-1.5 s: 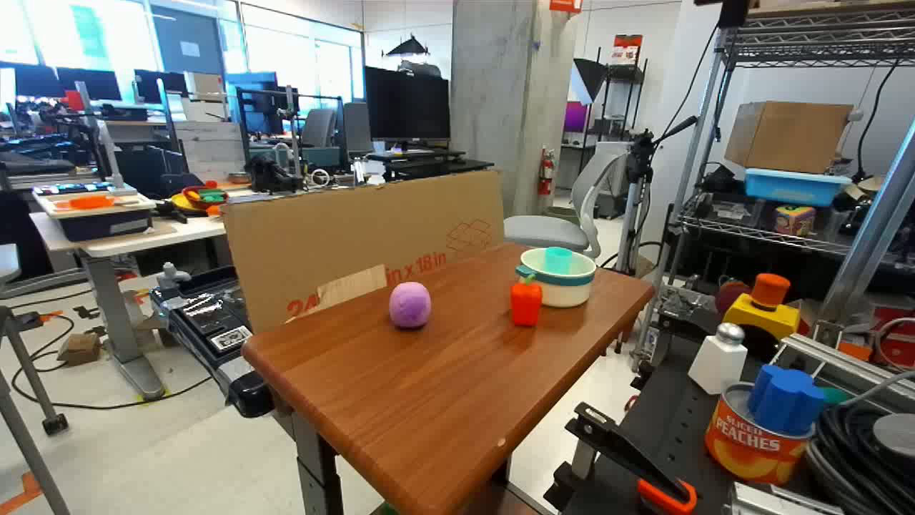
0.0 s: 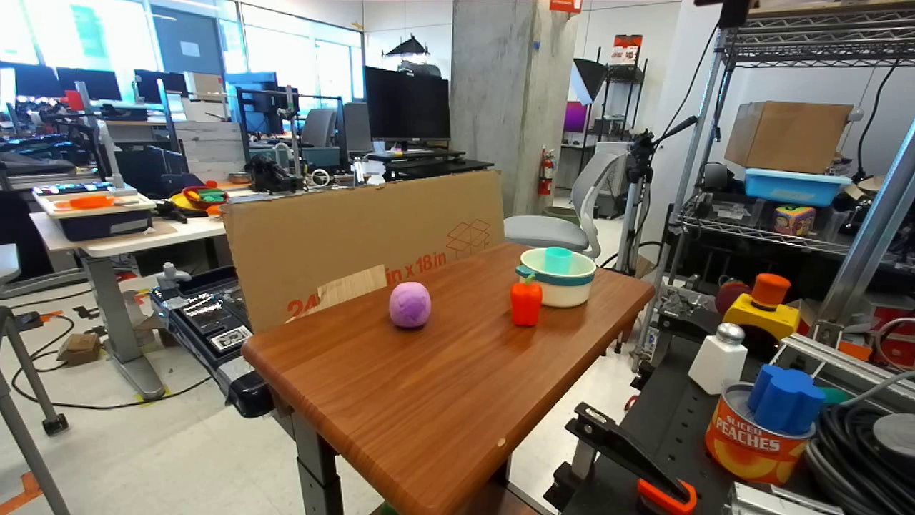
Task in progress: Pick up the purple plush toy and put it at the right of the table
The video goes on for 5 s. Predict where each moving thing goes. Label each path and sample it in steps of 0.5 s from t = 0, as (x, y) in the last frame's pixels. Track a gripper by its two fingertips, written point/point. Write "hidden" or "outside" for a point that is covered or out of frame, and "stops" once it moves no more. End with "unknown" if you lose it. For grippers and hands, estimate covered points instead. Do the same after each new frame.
purple plush toy: (410, 305) (410, 305) (410, 305) (410, 305) (410, 305) (410, 304) (406, 301) (394, 261) (428, 150) (472, 120) (482, 153)
gripper: (731, 27)/(710, 6) (653, 40)/(610, 29) (523, 119)/(470, 119) (465, 217)/(415, 228) (437, 259)/(391, 277) (431, 276)/(387, 297) (426, 306)/(398, 322) (400, 271)/(385, 277) (438, 157)/(424, 154) (477, 132)/(465, 127) (486, 168)/(475, 164)

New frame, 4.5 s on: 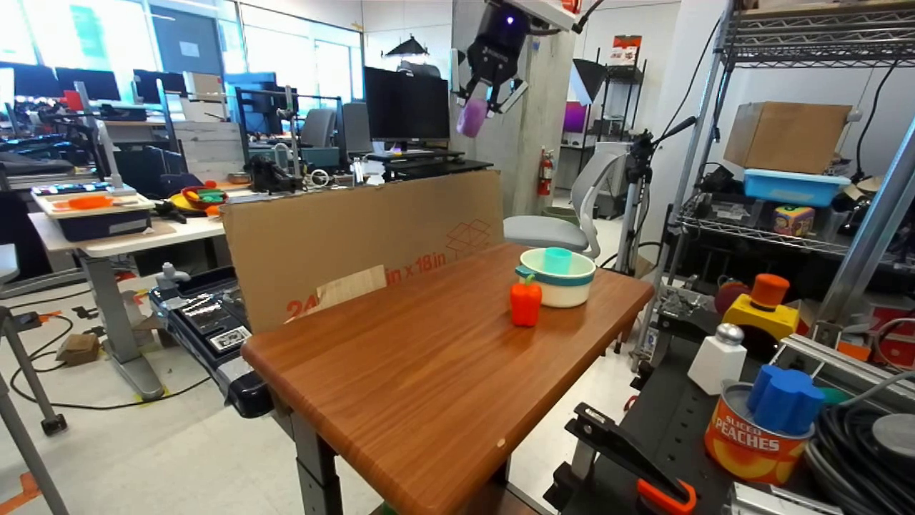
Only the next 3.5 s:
purple plush toy: (472, 117) (481, 151) (495, 179) (506, 202) (515, 223) (520, 235) (523, 240) (525, 244)
gripper: (476, 130)/(464, 125) (486, 166)/(474, 162) (499, 189)/(489, 186) (508, 219)/(498, 218) (521, 234)/(511, 234) (532, 245)/(518, 245) (543, 237)/(508, 238) (527, 215)/(484, 220)

